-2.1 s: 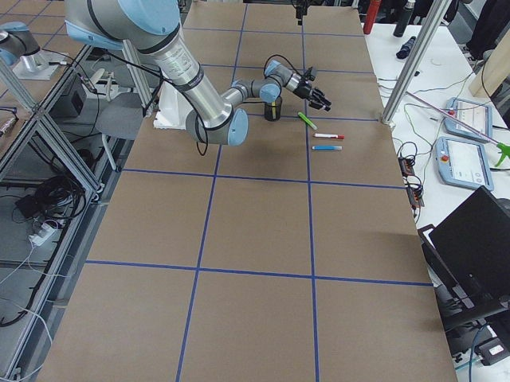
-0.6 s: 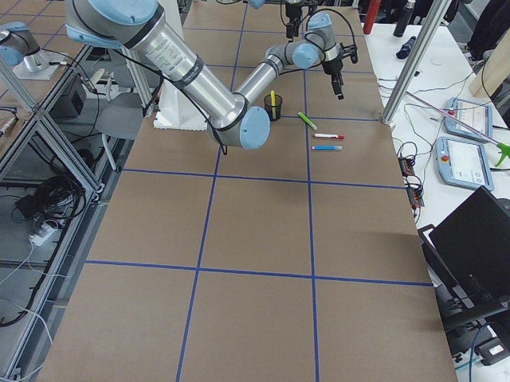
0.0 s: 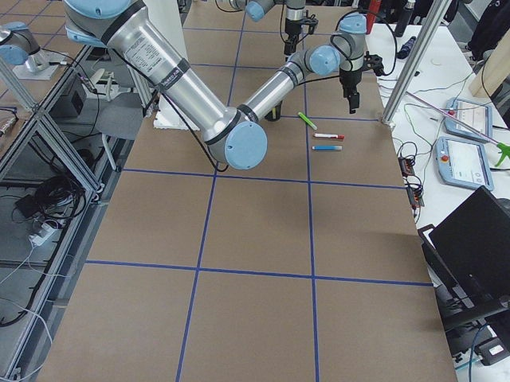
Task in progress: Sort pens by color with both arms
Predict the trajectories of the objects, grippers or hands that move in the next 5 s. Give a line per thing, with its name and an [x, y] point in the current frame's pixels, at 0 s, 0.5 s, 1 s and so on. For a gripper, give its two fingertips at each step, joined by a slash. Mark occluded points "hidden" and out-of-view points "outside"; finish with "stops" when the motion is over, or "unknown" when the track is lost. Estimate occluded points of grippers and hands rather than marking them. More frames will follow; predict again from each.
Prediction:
robot's left gripper: [293, 52]/[288, 60] [287, 61]/[282, 71] [284, 73]/[279, 82] [279, 81]/[275, 86] [274, 85]/[270, 91] [274, 87]/[270, 93] [274, 87]/[270, 93] stops
robot's right gripper: [346, 97]/[352, 112] [343, 107]/[352, 122] [342, 109]/[352, 124] stops

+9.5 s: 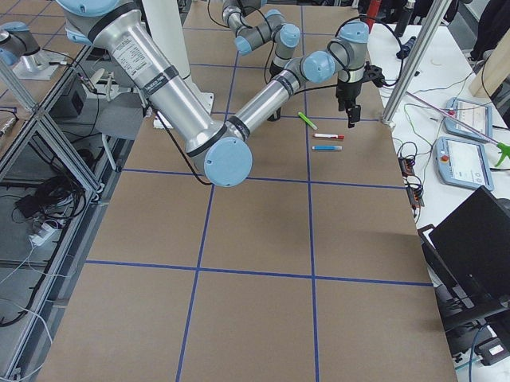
yellow highlighter pen: hidden hidden hidden hidden hidden [328, 84] [328, 91] [329, 100] [330, 109] stops
robot's left gripper: [271, 91]/[269, 94] [270, 91]/[269, 93] [269, 87]/[268, 89] [272, 71]/[270, 73] [286, 63]/[286, 65] [307, 70]/[307, 71] [327, 90]/[328, 91] [324, 101]/[324, 103] [318, 103]/[319, 105] [315, 94]/[316, 103] [314, 72]/[313, 82]

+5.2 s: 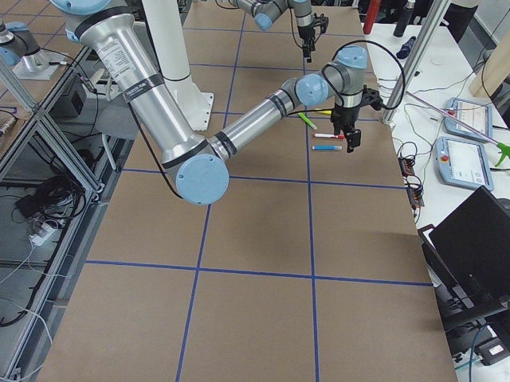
robot's left gripper: [313, 53]/[310, 64] [313, 17]/[308, 26] outside/[301, 1] outside outside stops
robot's right gripper: [337, 134]/[349, 150] [331, 173]/[344, 193] [307, 217]/[317, 242] [287, 240]/[293, 267] [285, 244]/[290, 272] [283, 246]/[289, 274] stops

